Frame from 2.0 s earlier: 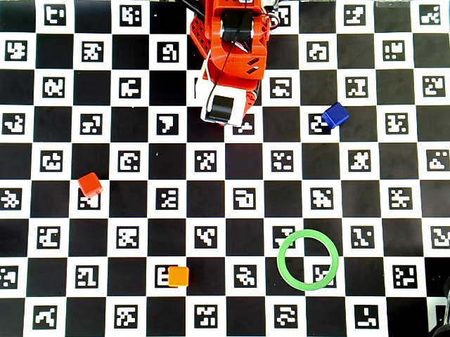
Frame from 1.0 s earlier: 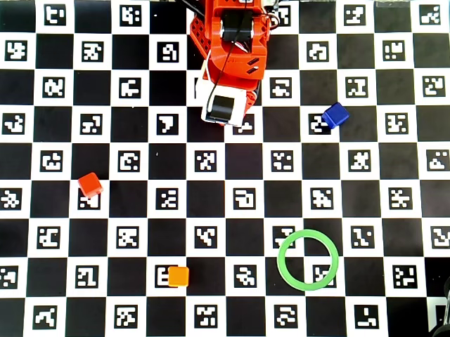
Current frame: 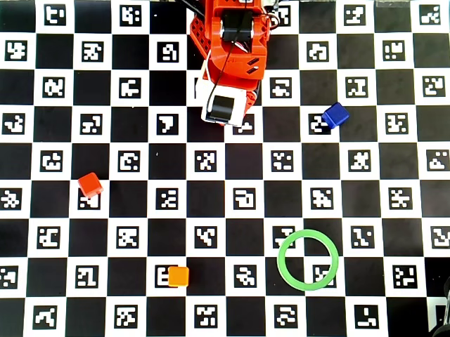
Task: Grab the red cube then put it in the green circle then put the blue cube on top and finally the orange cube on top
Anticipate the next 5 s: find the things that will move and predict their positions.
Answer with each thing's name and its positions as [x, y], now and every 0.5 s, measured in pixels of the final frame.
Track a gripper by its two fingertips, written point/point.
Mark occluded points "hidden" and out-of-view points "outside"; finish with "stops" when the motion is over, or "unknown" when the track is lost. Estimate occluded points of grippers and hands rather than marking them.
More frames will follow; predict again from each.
red robot gripper: [223, 124]/[224, 119] [223, 124]/[224, 119] [223, 124]/[224, 119] [224, 124]/[225, 119] [224, 126]/[225, 121] [222, 131]/[225, 124] [162, 161]/[169, 147] [78, 199]/[96, 176] [59, 197]/[93, 176] [56, 199]/[94, 178] [62, 198]/[96, 179]

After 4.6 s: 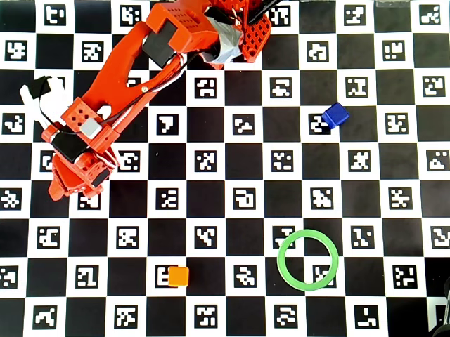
red robot gripper: [56, 199]/[95, 179] [63, 197]/[96, 179] [71, 195]/[96, 180] [85, 195]/[103, 180] [121, 200]/[134, 183] [158, 206]/[165, 185] [215, 217]/[218, 195] [286, 233]/[285, 211] [309, 251]/[308, 229] [316, 267]/[316, 245] [312, 272]/[312, 250]

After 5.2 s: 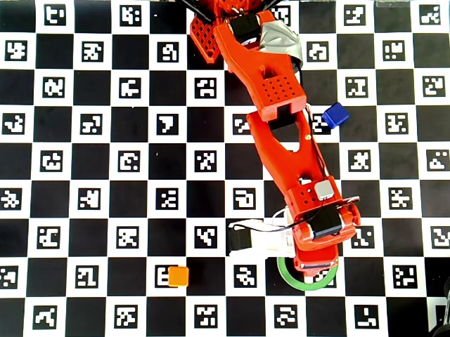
red robot gripper: [310, 275]/[311, 252] [306, 277]/[307, 253] [307, 277]/[309, 253] [309, 289]/[309, 253] [309, 298]/[309, 251] [310, 300]/[309, 250] [283, 282]/[289, 235] [285, 245]/[290, 198] [294, 202]/[296, 156] [334, 160]/[322, 119] [360, 142]/[336, 105]

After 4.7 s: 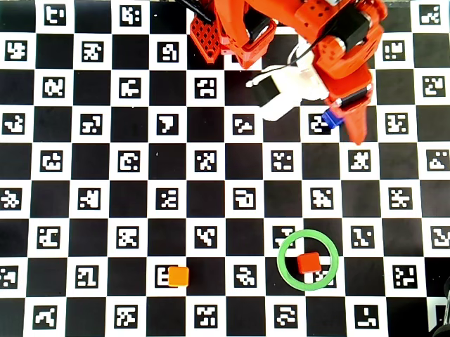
blue cube: [335, 115] [335, 115] [335, 115] [335, 115] [336, 115] [336, 117] [336, 120] [337, 124] [340, 145] [344, 188] [336, 224]
red robot gripper: [359, 144]/[337, 106] [360, 140]/[335, 105] [362, 136]/[333, 104] [360, 136]/[332, 105] [355, 134]/[331, 106] [349, 134]/[331, 108] [348, 136]/[331, 111] [347, 138]/[331, 115] [349, 160]/[336, 136] [350, 205]/[341, 179] [340, 240]/[334, 214]

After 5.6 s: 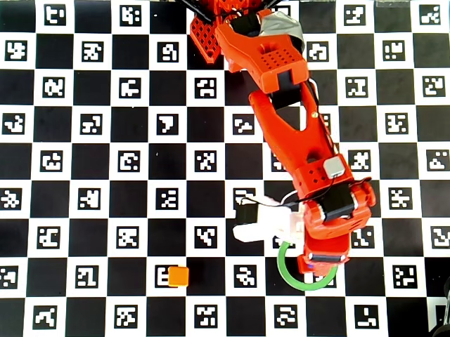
red robot gripper: [320, 275]/[316, 251] [309, 281]/[309, 253] [310, 281]/[309, 253] [316, 279]/[314, 252] [317, 279]/[314, 251] [317, 283]/[314, 251] [317, 288]/[314, 250] [319, 290]/[316, 247] [316, 282]/[314, 236] [276, 281]/[278, 234] [215, 290]/[221, 240]

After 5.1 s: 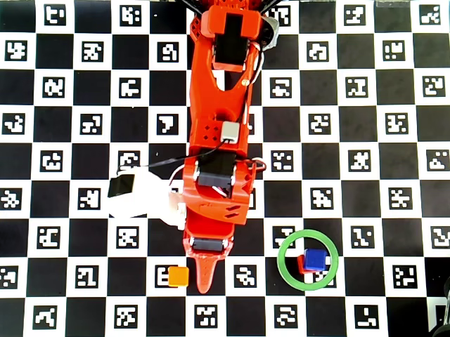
red robot gripper: [203, 292]/[210, 241] [191, 302]/[195, 254] [182, 305]/[185, 260] [179, 306]/[181, 263] [178, 304]/[180, 265] [179, 298]/[179, 266] [179, 293]/[179, 266] [196, 278]/[196, 254] [224, 258]/[225, 234] [259, 243]/[260, 218] [286, 238]/[288, 213]

